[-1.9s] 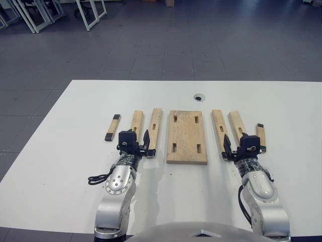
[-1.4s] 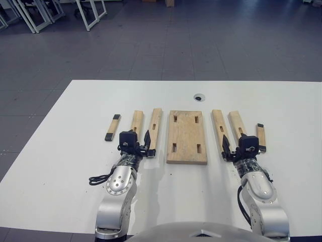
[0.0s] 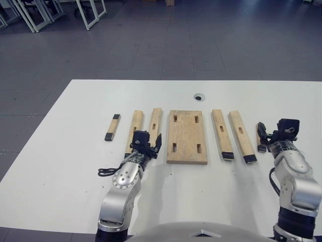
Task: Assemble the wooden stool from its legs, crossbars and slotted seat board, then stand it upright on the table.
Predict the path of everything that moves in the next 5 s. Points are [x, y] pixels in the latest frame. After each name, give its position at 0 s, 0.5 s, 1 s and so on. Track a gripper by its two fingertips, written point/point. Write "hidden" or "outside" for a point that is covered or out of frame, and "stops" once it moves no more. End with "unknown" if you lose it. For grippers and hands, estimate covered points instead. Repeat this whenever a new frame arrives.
short wooden crossbar with black ends: [261, 138] [261, 138] [261, 138] [257, 129] [249, 88] [200, 81] [180, 98] [186, 97] [176, 102] [174, 105] [169, 102]
left gripper: [144, 132]/[161, 133] [140, 123]/[157, 125] [141, 122]/[157, 124] [144, 118]/[160, 120] [159, 102]/[171, 105] [174, 97]/[180, 93] [179, 91]/[183, 85] [182, 91]/[187, 86] [178, 93]/[182, 89] [173, 93]/[175, 88] [167, 91]/[170, 89]
right gripper: [260, 122]/[279, 123] [258, 138]/[276, 139] [256, 147]/[273, 148] [253, 136]/[264, 136] [248, 99]/[260, 97] [203, 96]/[214, 91] [183, 111]/[193, 106] [188, 110]/[197, 105] [179, 115]/[189, 109] [178, 119]/[188, 113] [178, 120]/[189, 114]

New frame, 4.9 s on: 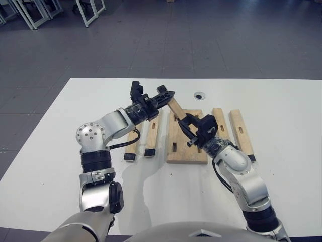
short wooden crossbar with black ends: [173, 105] [155, 87] [128, 81] [125, 111] [128, 117] [128, 120] [128, 124] stops
slotted wooden leg with black tip: [134, 135] [134, 135] [134, 135] [134, 135] [134, 135] [134, 137] [133, 139] [136, 141] stops
left gripper: [172, 95]/[175, 92] [150, 77]/[154, 74] [122, 72]/[126, 70] [117, 96]/[122, 101] [121, 101]/[127, 106] [121, 105]/[127, 110] [120, 110]/[127, 115] [123, 112]/[131, 119] [122, 117]/[133, 123] [118, 114]/[135, 116] [116, 89]/[133, 90]
right gripper: [178, 119]/[187, 113] [180, 125]/[197, 114] [197, 130]/[221, 120] [207, 136]/[234, 131] [205, 136]/[232, 131] [206, 136]/[232, 131] [206, 136]/[232, 131] [205, 136]/[232, 130] stops

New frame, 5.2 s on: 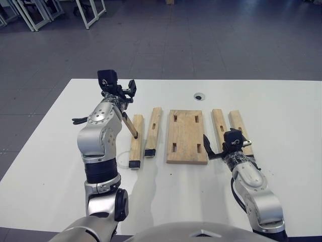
short wooden crossbar with black ends: [130, 125] [130, 125] [131, 124] [132, 124] [134, 124] [130, 124] [96, 36] [157, 11] [182, 13] [187, 29] [193, 43]
slotted wooden leg with black tip: [137, 141] [137, 141] [138, 139] [138, 140] [138, 140] [136, 140] [117, 57] [183, 35] [216, 37] [222, 51] [226, 64]
left gripper: [115, 79]/[133, 80] [100, 51]/[121, 49] [114, 94]/[132, 94] [122, 125]/[139, 126] [129, 155]/[146, 157] [129, 154]/[140, 155] [108, 86]/[125, 84] [165, 76]/[176, 73] [189, 84]/[197, 81] [182, 96]/[191, 93] [170, 101]/[181, 98]
right gripper: [204, 134]/[230, 128] [204, 133]/[231, 128] [205, 133]/[232, 127] [206, 135]/[233, 129] [208, 136]/[235, 130] [215, 125]/[244, 120] [227, 93]/[256, 93] [209, 68]/[228, 46] [199, 58]/[210, 38] [199, 65]/[205, 56] [201, 77]/[205, 73]

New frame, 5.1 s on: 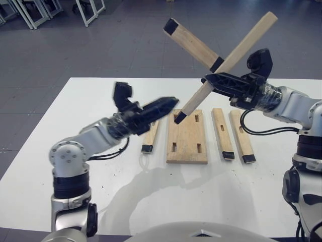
short wooden crossbar with black ends: [194, 45] [212, 41] [213, 52] [201, 77] [193, 89] [186, 101] [181, 107] [179, 108] [178, 105] [180, 102] [180, 102]
slotted wooden leg with black tip: [226, 67] [241, 61] [241, 68] [227, 86] [219, 95] [211, 104] [205, 108] [202, 107] [202, 105] [203, 101] [204, 101]
wooden seat board with four slots: [187, 137] [189, 135] [185, 142] [176, 156] [174, 155] [173, 153] [173, 152] [173, 152] [175, 151] [177, 150] [178, 150]
left gripper: [168, 102]/[179, 99] [175, 119]/[181, 133] [173, 134]/[174, 157] [165, 149]/[160, 172] [163, 146]/[158, 169] [161, 143]/[156, 165] [160, 141]/[156, 164] [160, 141]/[157, 163] [162, 140]/[160, 162] [164, 140]/[163, 163] [164, 140]/[165, 163]
right gripper: [201, 80]/[205, 76] [215, 73]/[218, 69] [218, 80]/[218, 78] [210, 98]/[207, 99] [204, 104]/[201, 109] [199, 111]/[195, 119] [196, 114]/[192, 124] [194, 114]/[190, 124] [197, 114]/[192, 124] [212, 101]/[208, 111] [220, 23]/[226, 18]

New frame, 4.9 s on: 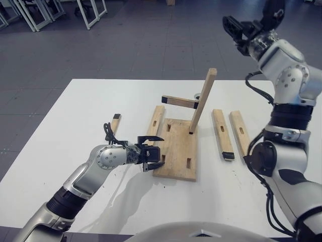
slotted wooden leg with black tip: [243, 137] [243, 137] [243, 137] [243, 137] [243, 137] [243, 137] [243, 137] [249, 135] [211, 70] [178, 36] [150, 49]
left gripper: [164, 140]/[165, 163] [166, 140]/[166, 163] [168, 140]/[168, 162] [163, 135]/[169, 155] [145, 104]/[163, 117] [137, 98]/[159, 106] [132, 91]/[154, 98] [131, 92]/[153, 98] [155, 67]/[158, 66] [171, 56]/[163, 52] [175, 66]/[169, 66]
right gripper: [224, 21]/[229, 16] [207, 30]/[212, 26] [190, 40]/[195, 35] [228, 15]/[238, 14] [248, 88]/[282, 86] [240, 138]/[270, 136] [238, 149]/[259, 147] [246, 146]/[262, 146] [218, 101]/[234, 94] [195, 82]/[211, 71] [180, 100]/[193, 89]

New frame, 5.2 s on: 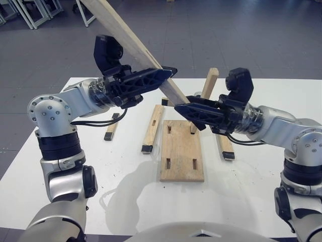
short wooden crossbar with black ends: [181, 104] [181, 104] [181, 104] [181, 106] [182, 111] [183, 118] [183, 124] [184, 124] [185, 122] [185, 121] [186, 119]
slotted wooden leg with black tip: [204, 101] [204, 101] [204, 101] [205, 103] [205, 106] [204, 108] [203, 111] [203, 111] [204, 110] stops
slotted wooden leg with black tip: [139, 53] [142, 55] [130, 40] [129, 33] [135, 58] [143, 90] [151, 123] [153, 130] [154, 131] [156, 128] [159, 124]
wooden seat board with four slots: [181, 151] [181, 151] [181, 151] [183, 153] [189, 158] [196, 163] [203, 168] [204, 168] [203, 167] stops
left gripper: [177, 70]/[172, 72] [172, 67]/[168, 68] [152, 43]/[158, 46] [145, 31]/[153, 34] [149, 55]/[157, 60] [156, 89]/[163, 95] [163, 123]/[169, 131] [165, 130]/[171, 138] [167, 131]/[173, 138] [168, 129]/[175, 137] [170, 126]/[176, 134]
right gripper: [174, 107]/[186, 97] [195, 111]/[202, 95] [196, 158]/[216, 142] [197, 167]/[212, 151] [205, 169]/[218, 152] [214, 169]/[225, 152] [223, 170]/[233, 151] [225, 169]/[234, 151] [224, 168]/[234, 150] stops

